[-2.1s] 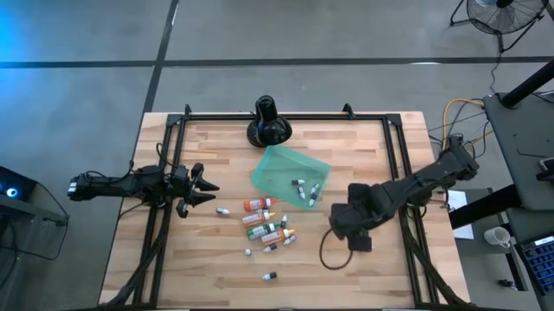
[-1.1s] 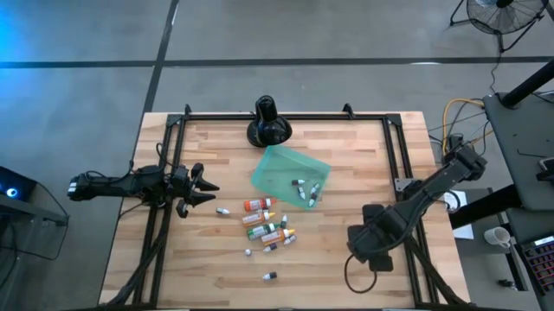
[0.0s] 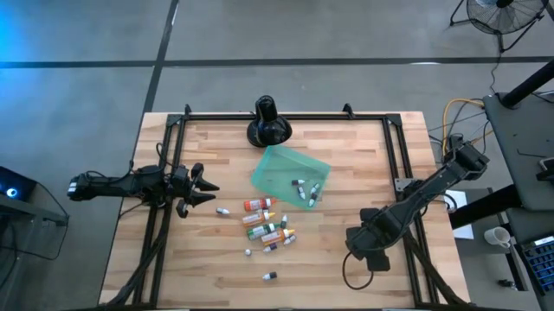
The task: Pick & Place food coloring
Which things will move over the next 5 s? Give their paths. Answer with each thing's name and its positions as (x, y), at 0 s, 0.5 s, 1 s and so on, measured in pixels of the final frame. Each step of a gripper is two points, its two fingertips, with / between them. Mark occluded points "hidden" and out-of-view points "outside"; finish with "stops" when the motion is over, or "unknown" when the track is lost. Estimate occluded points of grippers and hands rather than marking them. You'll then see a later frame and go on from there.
robot's left gripper: (219, 191)/(217, 197) (219, 191)/(217, 197) (219, 191)/(217, 197) (219, 191)/(217, 197) (219, 191)/(217, 197) (219, 191)/(217, 197) (219, 191)/(217, 197) (219, 191)/(217, 197) (219, 191)/(217, 197) (219, 191)/(217, 197) (205, 176)/(200, 179)
robot's right gripper: (370, 253)/(368, 240) (370, 251)/(368, 241) (369, 248)/(368, 241) (353, 220)/(354, 214) (329, 166)/(333, 161) (320, 167)/(322, 162) (324, 171)/(326, 167) (324, 174)/(327, 167) (328, 183)/(327, 174) (328, 210)/(326, 202) (320, 238)/(319, 230)

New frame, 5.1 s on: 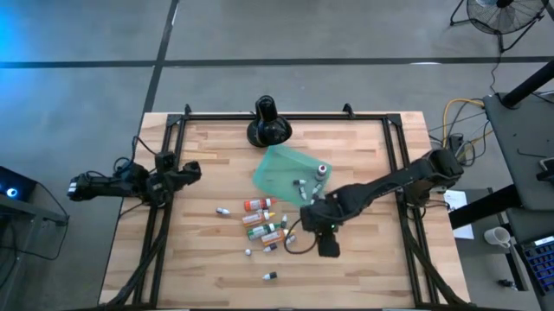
small white-capped dropper bottle: (222, 211) (222, 211) (222, 211) (222, 211) hidden (224, 211) hidden hidden (273, 184) (279, 183) hidden
robot's left gripper: (204, 176)/(199, 178) (216, 173)/(214, 176) (226, 195)/(226, 200) (228, 198)/(228, 204) (226, 209)/(226, 215) (224, 208)/(223, 214) (231, 206)/(231, 209) (254, 184)/(255, 187) (275, 183)/(276, 186) (280, 181)/(281, 184) (280, 178)/(281, 181)
robot's right gripper: (318, 242)/(317, 235) (319, 247)/(318, 240) (336, 254)/(335, 246) (355, 245)/(354, 239) (351, 244)/(350, 237) (351, 244)/(350, 237) (346, 239)/(345, 234) (323, 193)/(323, 189) (297, 188)/(297, 181) (285, 185)/(284, 176) (283, 184)/(283, 177)

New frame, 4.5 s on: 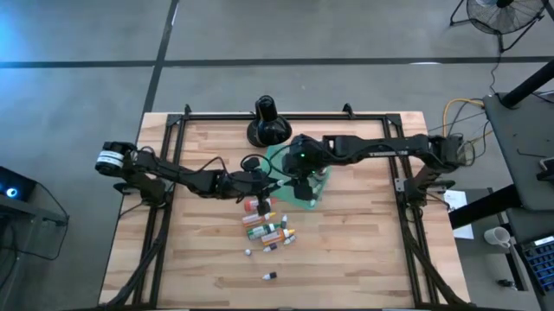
small white-capped dropper bottle: (279, 183) hidden hidden hidden hidden hidden hidden hidden hidden (297, 170) (297, 170)
robot's left gripper: (280, 181)/(281, 184) (280, 178)/(281, 181) (281, 176)/(282, 179) (281, 177)/(282, 180) (274, 172)/(277, 179) (260, 171)/(265, 180) (246, 169)/(252, 177) (238, 169)/(244, 177) (237, 182)/(241, 191) (246, 190)/(248, 199) (253, 199)/(254, 209)
robot's right gripper: (285, 185)/(284, 176) (283, 184)/(283, 177) (281, 183)/(281, 177) (281, 180)/(281, 178) (285, 175)/(286, 173) (295, 172)/(295, 171) (296, 172)/(296, 170) (296, 172)/(296, 167) (297, 165)/(297, 159) (315, 166)/(316, 162) (322, 173)/(323, 168)

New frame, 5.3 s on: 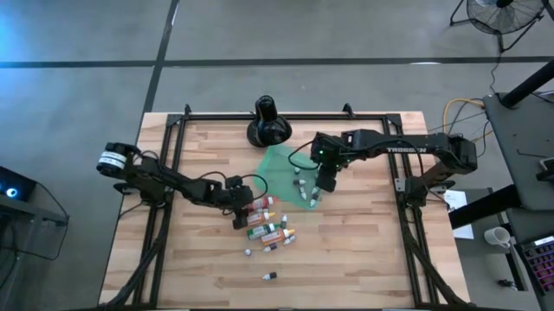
large red food coloring bottle: (261, 203) (259, 201) (253, 189) (257, 184) (261, 183) (266, 182) (268, 181) (269, 180) (279, 174) (302, 160) hidden
robot's left gripper: (253, 200)/(255, 210) (254, 201)/(255, 207) (245, 191)/(247, 198) (251, 185)/(252, 192) (258, 186)/(259, 192) (261, 183)/(262, 190) (262, 182)/(263, 189) (262, 182)/(263, 189) (259, 180)/(262, 189) (248, 187)/(253, 196) (248, 186)/(253, 195)
robot's right gripper: (320, 172)/(322, 168) (312, 175)/(313, 170) (293, 179)/(294, 175) (280, 178)/(279, 170) (279, 183)/(276, 172) (276, 185)/(274, 173) (276, 183)/(274, 173) (276, 180)/(275, 175) (278, 179)/(277, 174) (304, 161)/(306, 155) (314, 161)/(317, 156)

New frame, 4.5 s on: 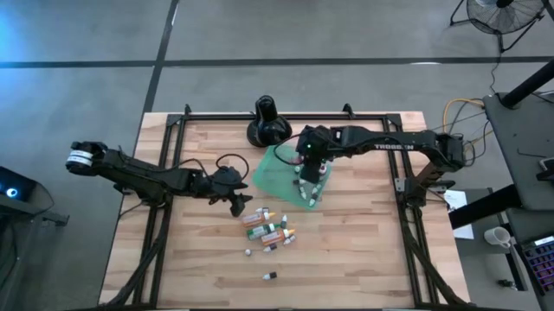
robot's left gripper: (248, 187)/(253, 196) (248, 186)/(253, 195) (247, 186)/(253, 194) (245, 187)/(251, 195) (245, 189)/(251, 196) (245, 189)/(251, 196) (245, 188)/(251, 195) (246, 190)/(250, 200) (243, 207)/(245, 218) (240, 218)/(242, 228) (239, 220)/(242, 229)
robot's right gripper: (304, 161)/(306, 155) (314, 161)/(317, 156) (310, 165)/(313, 160) (313, 167)/(315, 162) (311, 167)/(314, 162) (311, 167)/(313, 162) (310, 168)/(313, 161) (307, 159)/(310, 151) (296, 194)/(295, 183) (296, 234)/(293, 225) (287, 240)/(285, 231)

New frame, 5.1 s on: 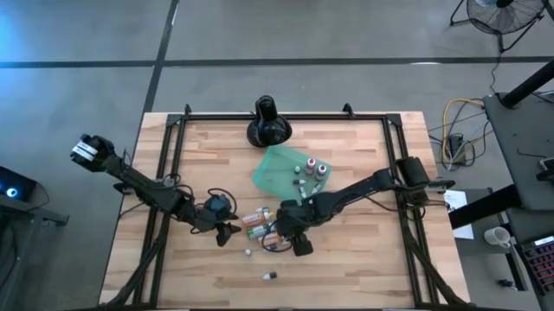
large orange food coloring bottle: (274, 238) (273, 238) (272, 239) (272, 239) (272, 239) (273, 239) (274, 238) (281, 231) (318, 229) (355, 226) (370, 228)
robot's left gripper: (239, 220)/(242, 229) (238, 219)/(241, 229) (236, 218)/(239, 228) (235, 219)/(239, 228) (235, 218)/(238, 228) (234, 218)/(238, 228) (233, 218)/(238, 227) (234, 217)/(238, 226) (235, 210)/(241, 219) stops
robot's right gripper: (286, 240)/(284, 231) (283, 238)/(280, 228) (286, 240)/(282, 232) (282, 240)/(279, 233) (281, 240)/(278, 233) (282, 240)/(280, 233) (282, 240)/(279, 233) (293, 233)/(291, 226) (354, 225)/(354, 219) (380, 232)/(381, 226) (373, 236)/(375, 228)

